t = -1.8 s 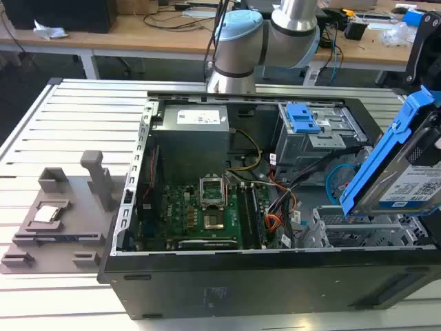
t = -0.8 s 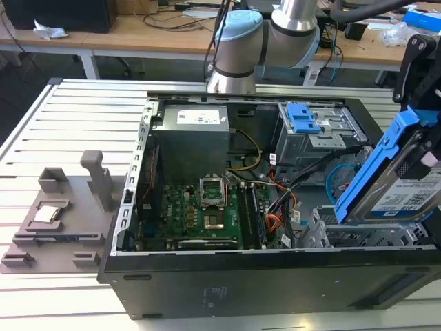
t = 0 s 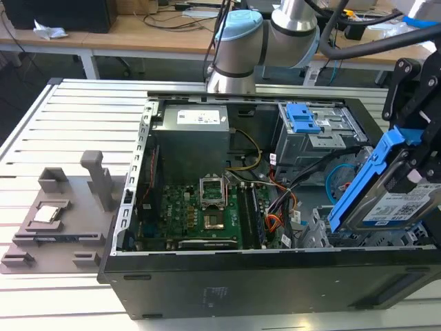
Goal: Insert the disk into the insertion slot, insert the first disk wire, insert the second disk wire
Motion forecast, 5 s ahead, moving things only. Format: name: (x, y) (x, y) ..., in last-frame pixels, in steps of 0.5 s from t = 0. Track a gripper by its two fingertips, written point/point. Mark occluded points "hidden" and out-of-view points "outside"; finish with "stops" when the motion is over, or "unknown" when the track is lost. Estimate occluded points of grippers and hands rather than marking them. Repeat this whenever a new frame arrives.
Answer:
hard disk in blue caddy: (400, 183) (392, 176) (388, 175) (385, 179) (383, 183) (380, 187) (376, 192) (372, 196) (370, 199) (361, 214) (349, 233)
gripper: (381, 166)/(393, 186) (376, 165)/(387, 184) (369, 157)/(380, 175) (367, 161)/(377, 179) (364, 166)/(374, 184) (361, 171)/(370, 189) (359, 174)/(367, 192) (353, 183)/(361, 200) (351, 186)/(359, 203) stops

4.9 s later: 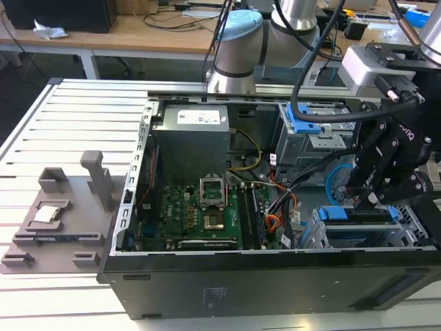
gripper: (350, 184)/(360, 205) (352, 190)/(357, 199) (355, 195)/(355, 195) (355, 195)/(355, 195) (368, 189)/(369, 189) (370, 185)/(370, 186) (368, 184)/(370, 188) (365, 178)/(373, 193) (363, 179)/(369, 195) (357, 180)/(363, 195) (354, 179)/(360, 193)

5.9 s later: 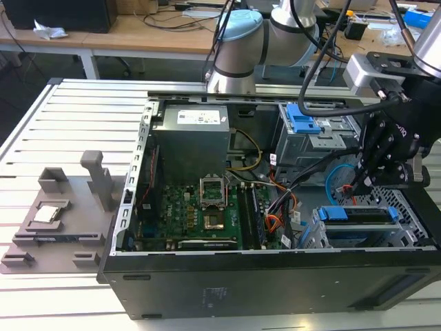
red and orange power cable: (350, 191) (351, 191) (355, 190) (361, 190) (363, 190) (364, 193) (362, 195) (359, 196) stops
gripper: (356, 184)/(357, 189) (356, 185)/(357, 188) (362, 185)/(363, 188) (377, 185)/(379, 188) (379, 186)/(381, 189) (381, 191)/(383, 194) (377, 196)/(379, 200) (372, 198)/(374, 202) (370, 199)/(371, 203) stops

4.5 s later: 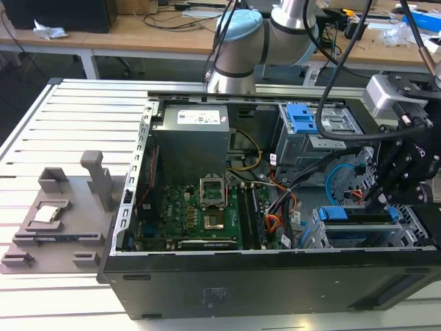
gripper: (369, 200)/(370, 204) (369, 201)/(370, 205) (368, 202)/(370, 206) (369, 203)/(371, 207) (369, 204)/(370, 208) (368, 205)/(370, 208) (368, 205)/(369, 209) (367, 203)/(371, 211) (375, 192)/(379, 200) (380, 186)/(384, 194) (381, 183)/(385, 192)

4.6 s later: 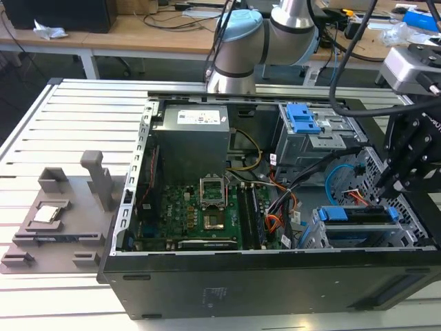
gripper: (380, 185)/(384, 194) (382, 185)/(384, 189) (386, 182)/(386, 183) (388, 179)/(388, 180) (388, 179)/(388, 180) (388, 179)/(388, 180) (386, 176)/(390, 184) (381, 168)/(387, 180) (377, 165)/(383, 177) (374, 165)/(382, 176) (368, 159)/(376, 170)

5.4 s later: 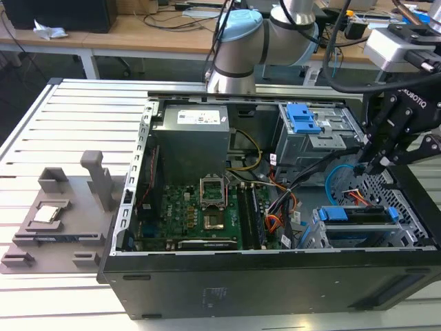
blue SATA data cable: (333, 181) (333, 181) (333, 181) (333, 181) (333, 181) (335, 186) (335, 188) (336, 190) stops
gripper: (362, 160)/(370, 171) (355, 161)/(363, 171) (351, 164)/(360, 174) (354, 167)/(357, 171) (355, 169)/(357, 172) (362, 184)/(365, 187) (361, 185)/(364, 189) (360, 187)/(363, 191) (359, 196)/(362, 200) (359, 200)/(362, 204) (360, 202)/(362, 206)

